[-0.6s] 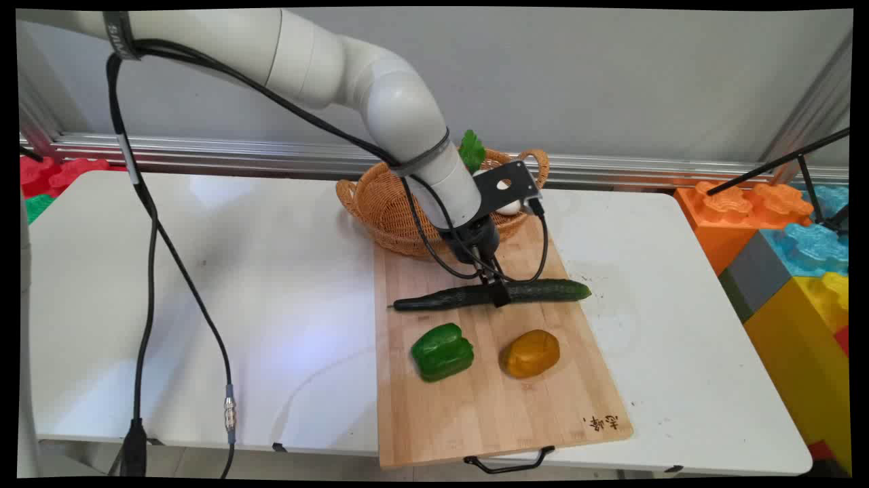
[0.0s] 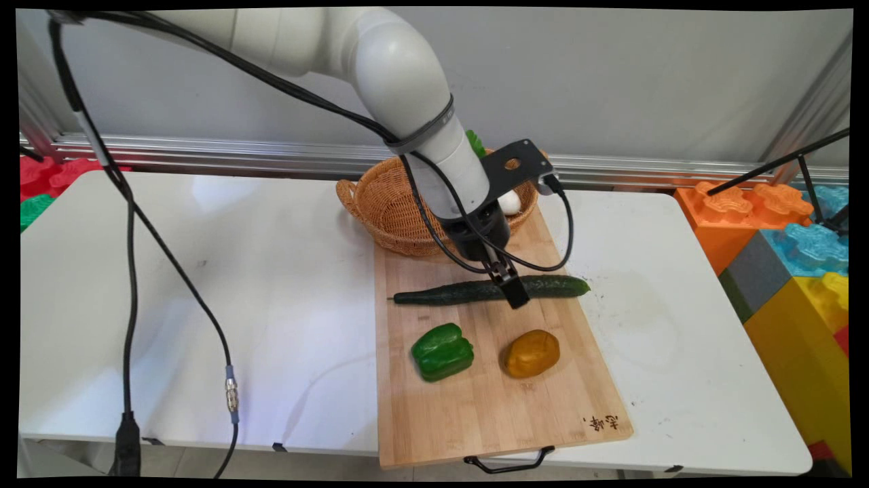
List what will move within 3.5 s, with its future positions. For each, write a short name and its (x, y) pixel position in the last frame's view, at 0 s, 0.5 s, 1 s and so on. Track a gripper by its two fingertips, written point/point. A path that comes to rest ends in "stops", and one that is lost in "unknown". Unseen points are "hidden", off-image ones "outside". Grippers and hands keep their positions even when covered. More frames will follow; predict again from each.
yellow-brown potato: (530, 354) (530, 354) (532, 345) (540, 322) (547, 299) (538, 230) (502, 174) (479, 164)
black robot gripper: (519, 305)/(506, 281) (532, 345)/(518, 316) (543, 359)/(528, 329) (551, 335)/(536, 308) (558, 312)/(543, 286) (552, 239)/(536, 218) (516, 179)/(502, 162) (493, 167)/(479, 152)

